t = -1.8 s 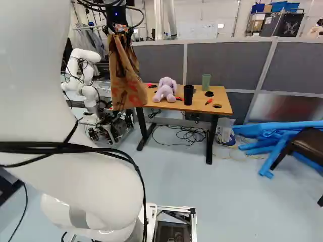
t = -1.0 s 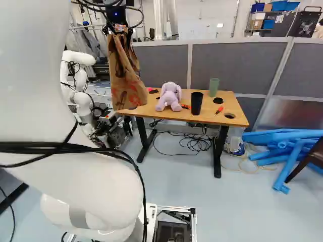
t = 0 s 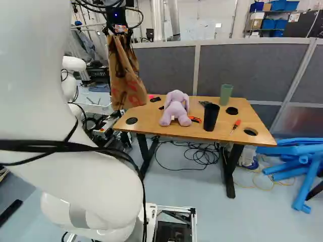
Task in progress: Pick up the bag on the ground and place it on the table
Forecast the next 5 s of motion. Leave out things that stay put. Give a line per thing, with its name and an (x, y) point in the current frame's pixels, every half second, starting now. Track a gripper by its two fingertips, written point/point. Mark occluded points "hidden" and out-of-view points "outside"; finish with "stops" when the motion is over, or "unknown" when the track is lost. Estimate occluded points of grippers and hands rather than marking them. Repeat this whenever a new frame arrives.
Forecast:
brown paper bag: (126, 76) (127, 75) (129, 76) (134, 80) (136, 86) (137, 91) (138, 95) (140, 99) (142, 100) (143, 103) (143, 102)
robot gripper: (119, 51)/(123, 51) (119, 50)/(124, 50) (122, 52)/(127, 52) (128, 60)/(133, 60) (131, 67)/(135, 67) (134, 74)/(138, 74) (136, 78)/(140, 78) (138, 82)/(142, 82) (140, 85)/(144, 85) (141, 89)/(145, 89) (137, 88)/(147, 88)

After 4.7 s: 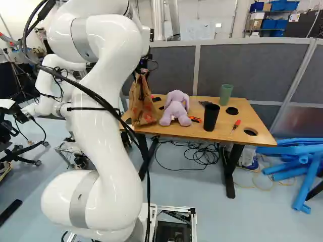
brown paper bag: (142, 102) (143, 103) (143, 103) (142, 102) (142, 102) (142, 102) (142, 102) (143, 101) (143, 100) (145, 97) (147, 94)
robot gripper: (140, 88)/(145, 88) (135, 88)/(148, 88) (130, 86)/(151, 87) (127, 82)/(150, 83) (125, 77)/(149, 77) (124, 71)/(148, 72) (123, 67)/(147, 68) (123, 66)/(147, 66) stops

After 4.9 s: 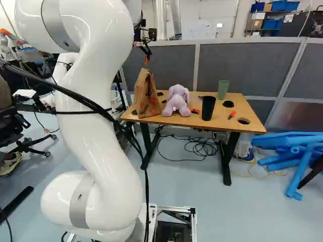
brown paper bag: (147, 95) (148, 92) (149, 91) stops
robot gripper: (123, 64)/(146, 65) (123, 64)/(146, 65) (123, 64)/(146, 65) (123, 64)/(147, 65) (124, 65)/(148, 65) (127, 69)/(151, 68) (132, 75)/(153, 73) (138, 84)/(153, 82) (142, 98)/(152, 97) (143, 113)/(151, 112) (141, 125)/(149, 124)

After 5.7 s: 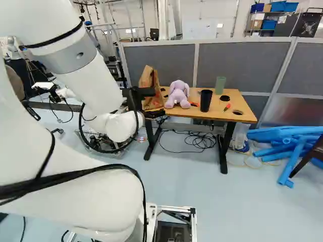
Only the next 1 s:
robot gripper: (139, 142)/(146, 140) (138, 147)/(145, 146) (138, 149)/(144, 148)

